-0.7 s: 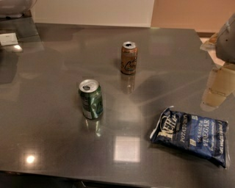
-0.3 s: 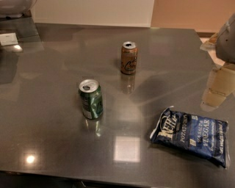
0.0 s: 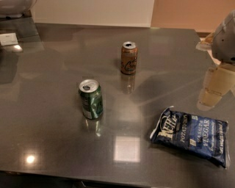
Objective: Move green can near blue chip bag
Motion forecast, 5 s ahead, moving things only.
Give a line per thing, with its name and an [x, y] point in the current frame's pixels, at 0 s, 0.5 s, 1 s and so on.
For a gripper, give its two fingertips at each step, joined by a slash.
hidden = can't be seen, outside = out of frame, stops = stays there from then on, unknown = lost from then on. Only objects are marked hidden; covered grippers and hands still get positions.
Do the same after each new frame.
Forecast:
green soda can: [91, 99] [91, 99] [91, 99] [91, 99] [91, 99] [91, 99] [91, 99] [92, 99] [100, 93] [114, 84] [132, 74]
robot gripper: [202, 108]/[197, 47] [174, 110]/[168, 53] [149, 113]/[145, 60] [126, 115]/[126, 65] [107, 117]/[110, 68] [94, 119]/[97, 72] [84, 117]/[86, 78] [82, 107]/[84, 88] [91, 99]/[93, 82] [105, 90]/[107, 73] [123, 79]/[125, 63]

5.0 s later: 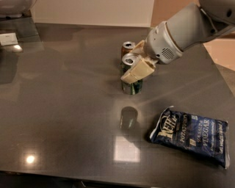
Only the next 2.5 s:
green soda can: [132, 74] [149, 75] [166, 77] [177, 82] [183, 87] [182, 86]
robot gripper: [123, 79]/[125, 63] [141, 80]/[142, 63] [160, 81]/[160, 63] [171, 86]/[171, 68] [178, 91]/[178, 73] [176, 91]/[176, 73]

